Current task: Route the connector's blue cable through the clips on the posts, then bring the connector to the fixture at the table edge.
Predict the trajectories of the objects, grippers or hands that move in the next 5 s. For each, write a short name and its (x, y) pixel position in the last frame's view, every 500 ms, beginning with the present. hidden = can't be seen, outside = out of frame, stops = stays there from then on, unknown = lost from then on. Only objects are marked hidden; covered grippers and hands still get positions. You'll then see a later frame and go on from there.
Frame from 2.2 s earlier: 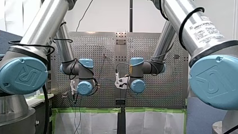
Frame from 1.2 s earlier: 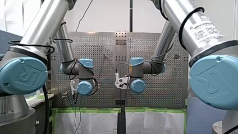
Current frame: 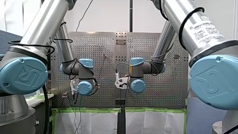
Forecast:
thin blue cable with connector: (99, 84) (99, 84) (99, 84) (98, 86) (98, 87) (98, 87) (98, 84) (99, 78) (100, 74) stops
robot's left gripper: (93, 82) (93, 82) (93, 82) (94, 86) (94, 87) (94, 87) (95, 81) (97, 69) (95, 63) (93, 64) (91, 61)
robot's right gripper: (128, 79) (128, 79) (128, 79) (128, 79) (127, 81) (127, 84) (127, 83) (127, 71) (129, 56) (129, 59) (128, 60)

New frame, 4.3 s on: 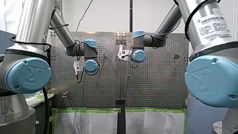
robot's left gripper: (93, 64) (92, 63) (91, 60) (91, 58) (93, 59) (94, 57) (94, 58) (92, 59) (91, 54) (93, 57) (93, 55)

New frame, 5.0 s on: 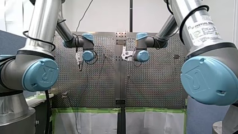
robot's left gripper: (93, 55) (96, 57) (96, 55) (96, 56) (96, 56) (95, 58) (95, 59) (94, 59) (93, 57) (96, 63) (96, 60)

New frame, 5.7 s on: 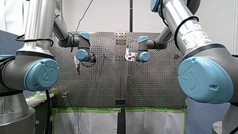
robot's left gripper: (94, 59) (94, 53) (96, 56) (96, 56) (97, 56) (99, 55) (99, 55) (99, 56) (105, 50) (111, 52) (113, 54)

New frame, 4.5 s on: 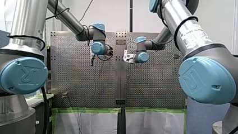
robot's left gripper: (111, 52) (113, 54) (110, 54) (114, 55) (114, 55) (112, 55) (112, 56) (110, 57) (109, 57) (109, 58) (111, 61)

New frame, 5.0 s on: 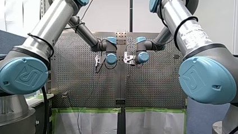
robot's left gripper: (111, 61) (113, 66) (114, 68) (115, 70) (115, 72) (116, 76) (115, 76) (116, 77) (117, 78) (119, 78) (120, 77)
robot's right gripper: (132, 63) (134, 66) (134, 67) (135, 69) (137, 72) (139, 73) (143, 77) (144, 76) (145, 75) (149, 75) (151, 75)

